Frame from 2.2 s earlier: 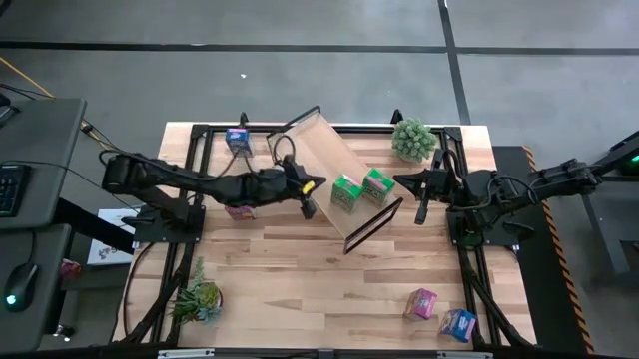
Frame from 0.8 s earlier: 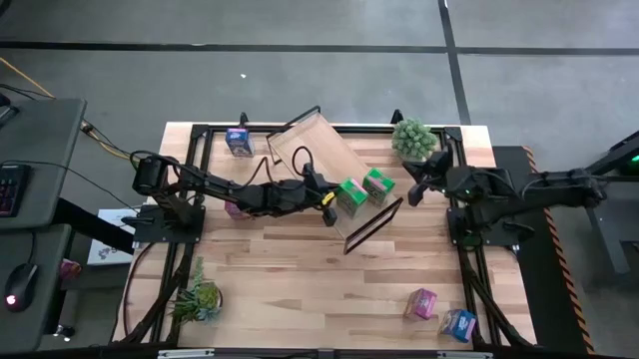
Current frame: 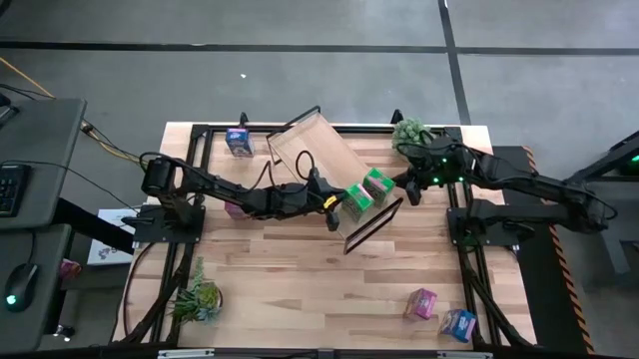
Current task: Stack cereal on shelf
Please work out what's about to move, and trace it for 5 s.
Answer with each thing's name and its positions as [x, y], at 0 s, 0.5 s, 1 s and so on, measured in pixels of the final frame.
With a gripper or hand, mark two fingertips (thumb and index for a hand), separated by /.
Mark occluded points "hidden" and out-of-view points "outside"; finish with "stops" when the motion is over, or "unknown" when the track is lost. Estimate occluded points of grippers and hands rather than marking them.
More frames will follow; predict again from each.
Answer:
robot's left gripper: [351, 192]/[351, 192] [343, 185]/[343, 185] [334, 224]/[334, 224] [346, 207]/[346, 207] [348, 212]/[348, 212] [357, 213]/[357, 213] [358, 204]/[358, 204] [358, 209]/[358, 209] [341, 207]/[341, 207] [293, 172]/[293, 172] [253, 122]/[257, 127]
robot's right gripper: [388, 182]/[388, 182] [386, 184]/[386, 184] [385, 184]/[385, 184] [385, 185]/[385, 185] [385, 185]/[385, 185] [385, 185]/[385, 185] [385, 186]/[385, 186] [385, 186]/[385, 186] [387, 183]/[387, 183] [399, 165]/[399, 165] [398, 150]/[398, 150]

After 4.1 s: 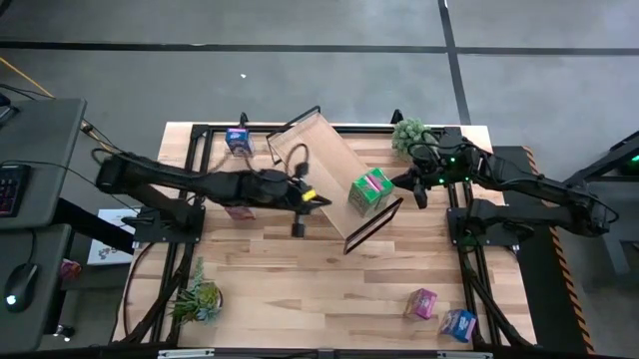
human hand: outside outside outside outside [195, 341]/[187, 323] [192, 334]/[188, 315] [192, 334]/[189, 316] [191, 337]/[188, 320] [191, 338]/[189, 322] [192, 338]/[190, 321] [184, 339]/[175, 317]
robot's left gripper: [331, 203]/[331, 203] [286, 166]/[286, 166] [245, 113]/[251, 121] [238, 114]/[248, 130] [240, 121]/[240, 139] [239, 123]/[238, 140] [239, 128]/[237, 145] [238, 130]/[237, 146] [238, 132]/[237, 143] [238, 128]/[238, 136] [237, 80]/[239, 88]
robot's right gripper: [389, 182]/[389, 182] [400, 162]/[400, 162] [396, 150]/[397, 149] [389, 156]/[392, 152] stops

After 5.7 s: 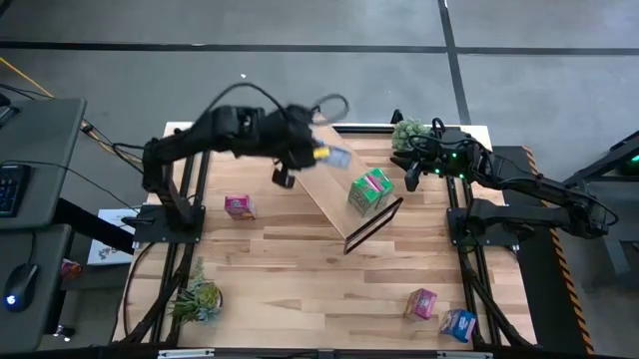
blue cereal box: [333, 157] [338, 155] [334, 162] hidden hidden [345, 163] stops
robot's left gripper: [316, 141]/[313, 151] [324, 142]/[320, 152] [320, 147]/[316, 156] [332, 156]/[327, 164] [340, 156]/[331, 168] [346, 148]/[335, 162] [343, 139]/[332, 153] [304, 132]/[303, 149] [284, 170]/[286, 185] [276, 168]/[278, 182] [277, 173]/[279, 186]
robot's right gripper: [390, 158]/[392, 153] [389, 157]/[392, 153] [390, 159]/[393, 154] [390, 160]/[393, 155] [390, 162]/[392, 157] [390, 162]/[392, 157] [390, 162]/[392, 157] [390, 162]/[392, 157] [390, 161]/[392, 157] [386, 148]/[388, 143] [410, 203]/[411, 200]

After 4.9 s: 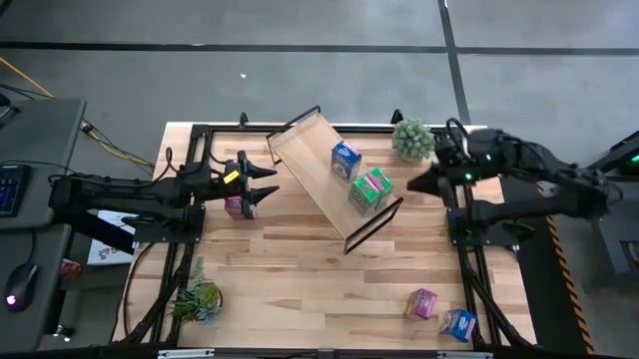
robot's right gripper: [406, 189]/[406, 185] [429, 269]/[434, 267] [431, 294]/[438, 294] [415, 314]/[422, 313] [406, 310]/[413, 307] [398, 312]/[416, 302] [402, 314]/[423, 308] [415, 310]/[437, 308] [413, 304]/[434, 303] stops

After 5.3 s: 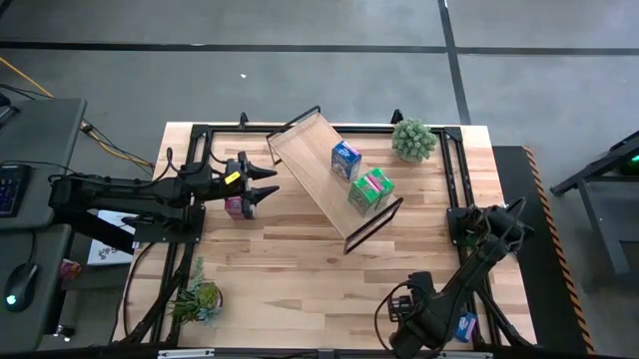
pink cereal box: hidden hidden hidden hidden hidden hidden hidden [355, 264] [336, 147] [326, 115] [326, 132]
robot's right gripper: [415, 303]/[435, 302] [410, 302]/[429, 294] [410, 304]/[429, 297] [412, 304]/[433, 301] [412, 298]/[433, 296] [410, 297]/[429, 294] [412, 301]/[422, 298] [337, 275]/[343, 264] [325, 119]/[333, 112] [323, 115]/[329, 109] [330, 128]/[335, 122]

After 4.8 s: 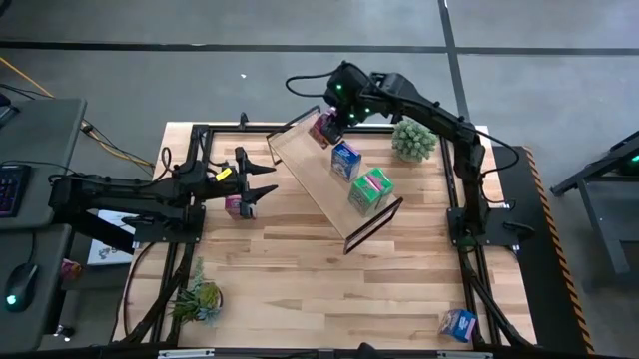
robot's right gripper: [327, 126]/[333, 120] [326, 134]/[331, 128] [323, 138]/[329, 132] [323, 138]/[328, 132] [322, 141]/[328, 135] [323, 138]/[329, 132] [322, 139]/[329, 132] [317, 140]/[328, 128] [319, 135]/[332, 125] [335, 122]/[346, 112] [339, 122]/[340, 122]

